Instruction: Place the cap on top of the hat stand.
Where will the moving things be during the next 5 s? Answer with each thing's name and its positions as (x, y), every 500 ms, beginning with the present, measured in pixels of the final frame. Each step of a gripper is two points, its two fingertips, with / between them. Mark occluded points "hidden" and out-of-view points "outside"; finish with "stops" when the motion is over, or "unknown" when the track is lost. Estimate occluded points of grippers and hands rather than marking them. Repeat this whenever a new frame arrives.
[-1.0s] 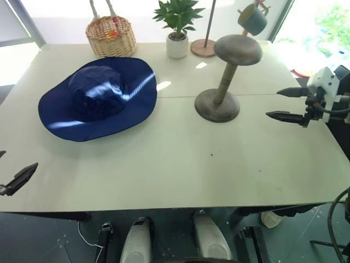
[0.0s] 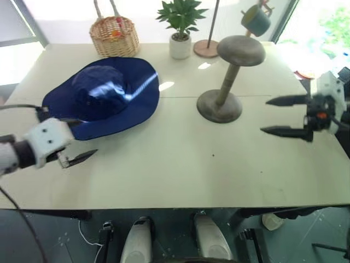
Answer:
navy blue wide-brimmed hat: (102, 98) (104, 96) (114, 87) (114, 88) (151, 42) (211, 32) (223, 45) (236, 58) (248, 68) (242, 66) (247, 77)
left gripper: (83, 122)/(98, 150) (113, 121)/(119, 144) (121, 111)/(125, 128) (119, 113)/(121, 118) (130, 56)/(130, 60) (191, 2)/(191, 7) (204, 33)/(204, 38) (217, 64)/(216, 69) (225, 58)/(225, 62) (208, 64)/(207, 71) (201, 84)/(200, 99)
right gripper: (265, 103)/(260, 129) (262, 123)/(256, 154) (262, 116)/(254, 147) (262, 111)/(253, 142) (276, 100)/(264, 131) (304, 87)/(288, 120) outside outside outside outside outside

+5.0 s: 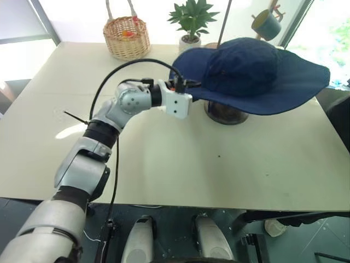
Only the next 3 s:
navy blue wide-brimmed hat: (247, 77) (247, 78) (240, 77) (239, 77) (239, 79) stops
left gripper: (201, 84)/(200, 99) (186, 81)/(178, 109) (112, 59)/(122, 82) (129, 79)/(130, 107) (134, 82)/(133, 110) stops
right gripper: outside outside outside (267, 94)/(259, 128) (255, 105)/(256, 124) (265, 104)/(264, 125) (296, 95)/(285, 126)

